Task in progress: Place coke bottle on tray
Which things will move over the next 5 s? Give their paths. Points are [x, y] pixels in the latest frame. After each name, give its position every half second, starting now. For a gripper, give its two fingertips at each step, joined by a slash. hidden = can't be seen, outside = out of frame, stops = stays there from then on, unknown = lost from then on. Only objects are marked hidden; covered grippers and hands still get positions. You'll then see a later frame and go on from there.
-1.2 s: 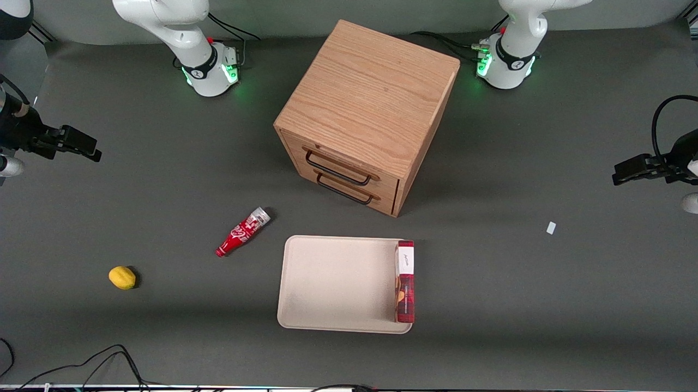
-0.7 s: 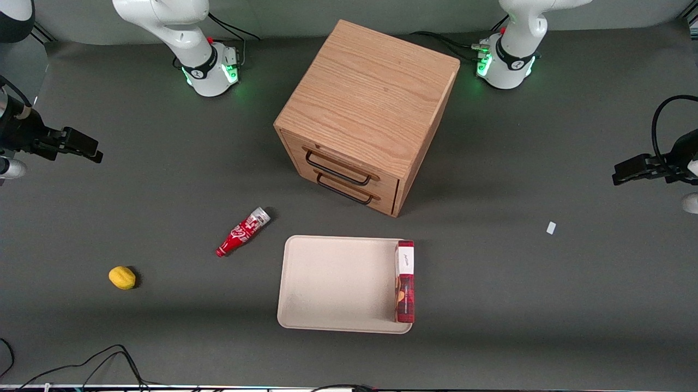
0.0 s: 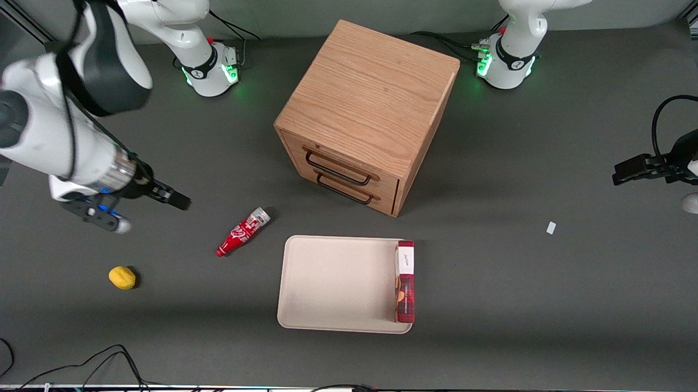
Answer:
red coke bottle: [244, 231] [244, 231] [244, 231] [244, 232] [245, 232] [243, 236] [248, 247] [265, 264] [282, 281] [294, 291] [302, 292]
gripper: [156, 190]/[188, 205] [204, 216]/[228, 234] [231, 222]/[251, 241] [236, 222]/[255, 240] [240, 224]/[256, 239] [243, 229]/[254, 239] [218, 236]/[233, 245] [207, 246]/[228, 249] [267, 277]/[288, 274] [290, 290]/[308, 286] [294, 289]/[311, 286]

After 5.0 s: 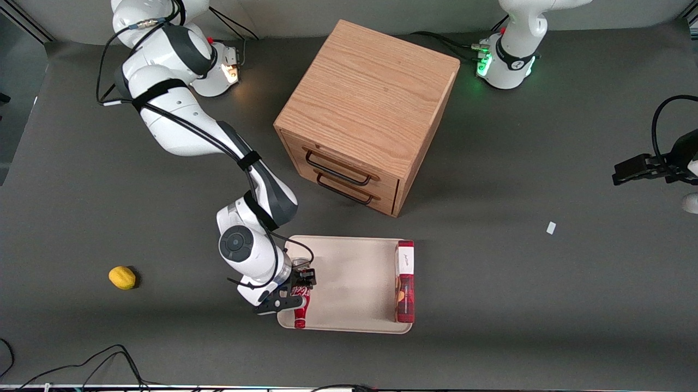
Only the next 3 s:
gripper: [294, 290]/[311, 286] [289, 293]/[318, 288] [290, 294]/[318, 289] [288, 297]/[317, 292] [230, 293]/[264, 291] [154, 236]/[190, 238] [98, 166]/[135, 169]

